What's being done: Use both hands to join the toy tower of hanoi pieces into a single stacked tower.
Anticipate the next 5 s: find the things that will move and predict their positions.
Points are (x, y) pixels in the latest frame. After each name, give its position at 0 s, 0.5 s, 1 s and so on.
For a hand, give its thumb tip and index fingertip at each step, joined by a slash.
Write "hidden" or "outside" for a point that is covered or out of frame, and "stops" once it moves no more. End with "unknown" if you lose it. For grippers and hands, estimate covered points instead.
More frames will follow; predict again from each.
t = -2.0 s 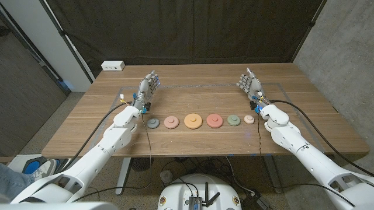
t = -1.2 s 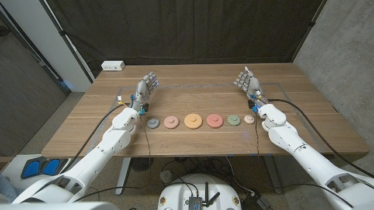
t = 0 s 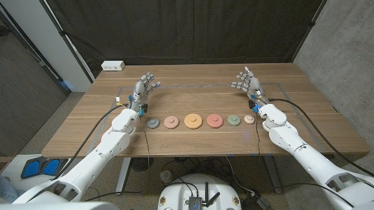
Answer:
left robot hand: (150, 72)/(153, 75) (150, 73)/(154, 76) (151, 75)/(154, 77) (152, 76)/(155, 78) (153, 78)/(154, 80) (155, 78)/(156, 80) (161, 82)/(154, 79) (162, 84)/(154, 78) (163, 86)/(154, 78) (166, 87)/(156, 78) (167, 88)/(157, 79)
right robot hand: (245, 67)/(240, 73) (245, 68)/(240, 73) (245, 69)/(240, 73) (245, 69)/(241, 73) (244, 71)/(240, 75) (242, 72)/(240, 75) (238, 76)/(240, 75) (237, 78)/(241, 75) (236, 80)/(242, 75) stops

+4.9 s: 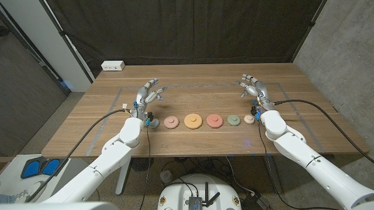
left robot hand: (167, 88)/(157, 79) (164, 91)/(154, 80) (162, 89)/(151, 76) (161, 90)/(152, 75) (161, 90)/(152, 74) (160, 90)/(153, 73) (161, 92)/(155, 76) (162, 94)/(157, 78) (162, 96)/(158, 81) stops
right robot hand: (236, 82)/(243, 75) (236, 85)/(243, 76) (235, 85)/(244, 73) (234, 86)/(243, 73) (234, 87)/(241, 73) (233, 88)/(240, 72) (235, 90)/(240, 75) (235, 92)/(240, 77) (234, 93)/(240, 79) (235, 95)/(242, 81) (236, 97)/(242, 84)

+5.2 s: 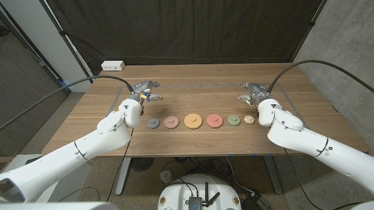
right robot hand: (237, 98)/(242, 85) (237, 101)/(242, 88) (238, 105)/(242, 91) (237, 109)/(241, 94) (236, 114)/(239, 98) (234, 117)/(237, 100) (231, 119)/(234, 102) (226, 119)/(229, 102) (222, 121)/(225, 103) (218, 121)/(221, 104) (214, 121)/(217, 103)

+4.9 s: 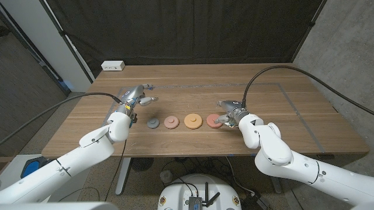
right robot hand: (214, 121)/(217, 103) (213, 122)/(216, 104) (211, 123)/(215, 105) (211, 125)/(214, 106) (210, 127)/(215, 108) stops

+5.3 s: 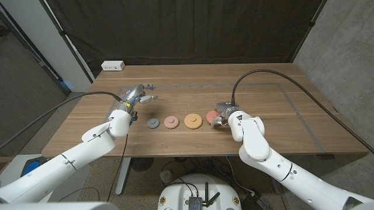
red disc: (214, 117) (213, 116) (212, 115) (207, 115) (203, 115) (198, 115) (195, 115) (193, 115) (191, 116) stops
right robot hand: (212, 126)/(215, 109) (211, 125)/(214, 108) (210, 124)/(212, 106) (207, 124)/(208, 106) (202, 124)/(202, 106) (198, 124)/(197, 106) (196, 124)/(194, 106) (194, 124)/(191, 106) (193, 124)/(190, 106) stops

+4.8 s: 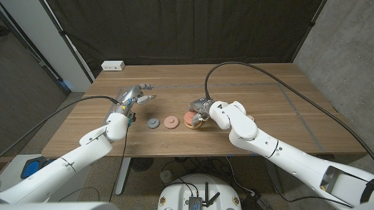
right robot hand: (193, 125)/(190, 109) (194, 127)/(191, 110) (195, 127)/(192, 110) (196, 127)/(192, 110) (196, 127)/(193, 110) (199, 127)/(194, 110) (201, 127)/(197, 109) (201, 124)/(197, 107) (202, 122)/(198, 106) (204, 119)/(201, 103) (208, 115)/(206, 99)

